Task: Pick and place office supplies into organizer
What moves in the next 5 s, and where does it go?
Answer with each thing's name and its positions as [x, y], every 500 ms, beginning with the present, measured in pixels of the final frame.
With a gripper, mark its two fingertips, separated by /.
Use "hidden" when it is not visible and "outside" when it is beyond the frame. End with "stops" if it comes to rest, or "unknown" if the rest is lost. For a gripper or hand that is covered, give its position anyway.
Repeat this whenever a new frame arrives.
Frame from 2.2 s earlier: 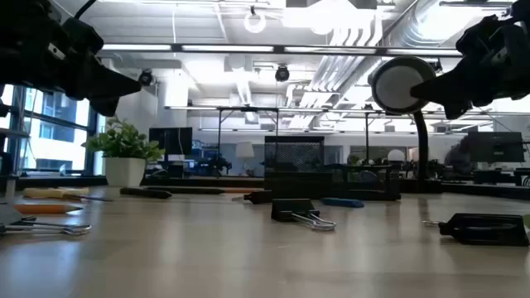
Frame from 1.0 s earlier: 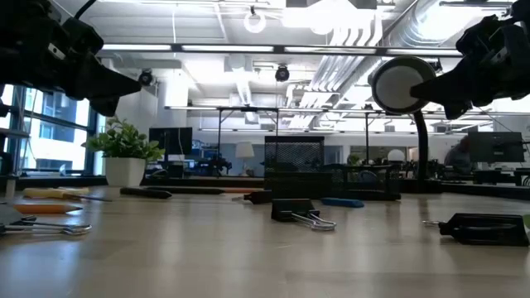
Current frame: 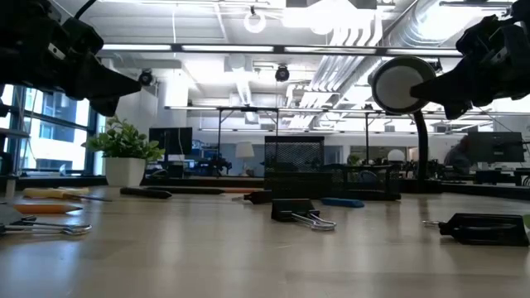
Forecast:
robot's left gripper: [139, 87]/[139, 87] [139, 87]/[139, 87] [139, 86]/[139, 86] [142, 68]/[142, 68] [137, 44]/[137, 44] [116, 17]/[116, 17] outside [132, 21]/[118, 9] [151, 46]/[139, 35] [149, 40]/[138, 32] [148, 47]/[137, 40]
robot's right gripper: [410, 94]/[410, 94] [410, 94]/[410, 94] [410, 94]/[410, 94] [410, 94]/[410, 94] [409, 92]/[409, 92] [414, 23]/[414, 23] [412, 36]/[412, 36] [373, 58]/[373, 58] [360, 112]/[358, 118] [337, 163]/[343, 163] [340, 198]/[347, 195]

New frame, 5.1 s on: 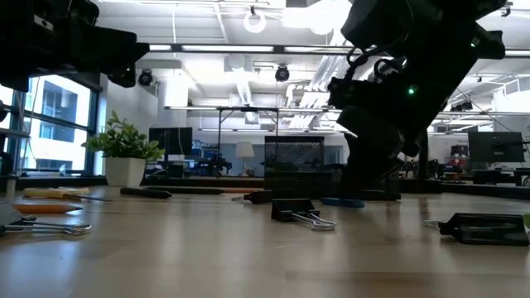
blue eraser: [342, 202] [337, 199] [326, 187] hidden hidden hidden hidden hidden hidden hidden hidden
robot's right gripper: [342, 200]/[349, 198] [341, 206]/[347, 203] [338, 199]/[340, 197] [294, 141]/[296, 139] [297, 157]/[299, 154] [295, 156]/[299, 152] [257, 146]/[266, 146] [238, 133]/[249, 136] [247, 151]/[263, 154] [239, 181]/[268, 167] [246, 200]/[278, 182]

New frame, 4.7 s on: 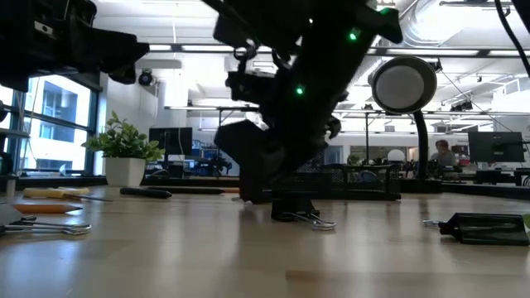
black binder clip: [256, 197] [256, 197] [256, 197] [256, 197] [256, 197] [256, 197] [252, 197] [249, 197] [248, 194] [283, 156] [290, 148]
robot's left gripper: [148, 48]/[137, 43] [147, 54]/[136, 48] [147, 55]/[136, 49] [147, 55]/[136, 49] [147, 55]/[136, 49] [147, 57]/[136, 50] stops
robot's right gripper: [244, 196]/[276, 177] [245, 199]/[277, 182] [254, 200]/[284, 186] [254, 200]/[286, 193] [239, 189]/[272, 184] [238, 201]/[269, 192] [239, 201]/[261, 195] [242, 200]/[255, 196] [239, 193]/[252, 188] [280, 149]/[286, 137] [290, 143]/[295, 132]

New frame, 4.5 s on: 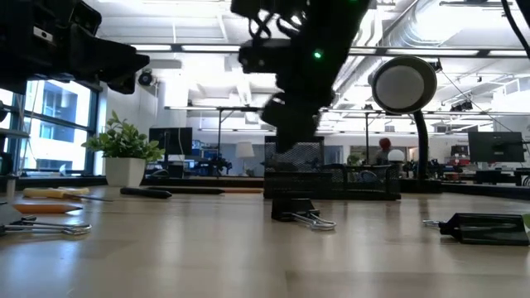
black binder clip: [283, 156] [290, 148] [298, 141] [296, 143] [299, 178] [300, 186] stops
robot's left gripper: [147, 60]/[136, 54] [147, 60]/[136, 53] [147, 60]/[136, 53] [147, 60]/[136, 53] [147, 60]/[136, 53] [147, 60]/[136, 53] [147, 60]/[136, 53] [147, 59]/[136, 53] [147, 59]/[136, 53] [140, 67]/[126, 59] [119, 104]/[103, 93]
robot's right gripper: [280, 149]/[286, 137] [290, 143]/[295, 132] [291, 130]/[297, 119] [288, 139]/[294, 129] [284, 140]/[294, 128] [284, 133]/[294, 119] [263, 95]/[275, 93] [256, 98]/[267, 99] [244, 92]/[255, 95] [238, 110]/[250, 115] [232, 99]/[246, 108]

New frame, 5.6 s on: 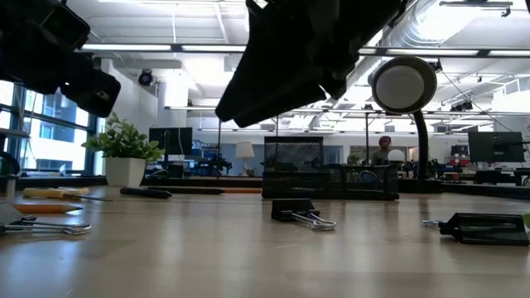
orange pencil: [35, 208] [35, 208] [35, 208] [35, 208] [35, 208] [35, 208] [35, 208] [35, 208] [36, 207] [43, 195] [50, 190]
robot's left gripper: [112, 80]/[93, 69] [114, 49]/[95, 36] [114, 45]/[95, 32] [114, 46]/[95, 33] [113, 50]/[95, 37] [113, 51]/[94, 39] [113, 54]/[94, 41] [112, 55]/[94, 43] [112, 55]/[94, 43] [112, 55]/[94, 43] [109, 54]/[90, 41]
robot's right gripper: [220, 114]/[236, 120] [121, 100]/[140, 107] [45, 131]/[70, 136] [26, 159]/[52, 161] [29, 176]/[55, 176] [27, 210]/[54, 206] [45, 214]/[50, 213] [44, 215]/[49, 214] [46, 207]/[49, 206] [69, 189]/[71, 189] [86, 178]/[87, 178]

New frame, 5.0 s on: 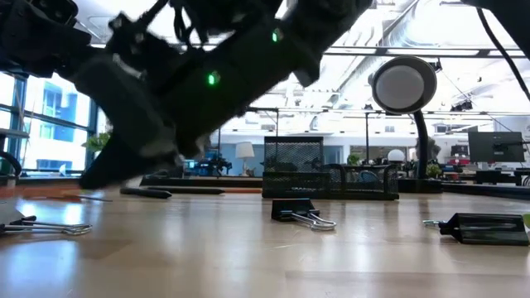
orange pencil: [50, 190] [135, 123] [160, 106] [185, 89] [199, 62] [203, 25] [202, 16] [196, 21] [189, 28] [185, 31] [183, 34]
robot's left gripper: [109, 54]/[90, 41] [110, 48]/[90, 35] [107, 45]/[87, 32] [107, 46]/[86, 32] [107, 46]/[86, 32] [129, 29]/[115, 14] [141, 6]/outside [148, 6]/outside [150, 5]/outside [149, 1]/outside outside
robot's right gripper: [86, 178]/[87, 178] [191, 135]/[192, 135] [237, 116]/[238, 116] [235, 101]/[236, 102] [237, 75]/[238, 76] [228, 38]/[229, 39] [220, 27]/[221, 28] [218, 36]/[219, 37] [216, 48]/[217, 49] [215, 49]/[216, 50] [215, 59]/[215, 60]

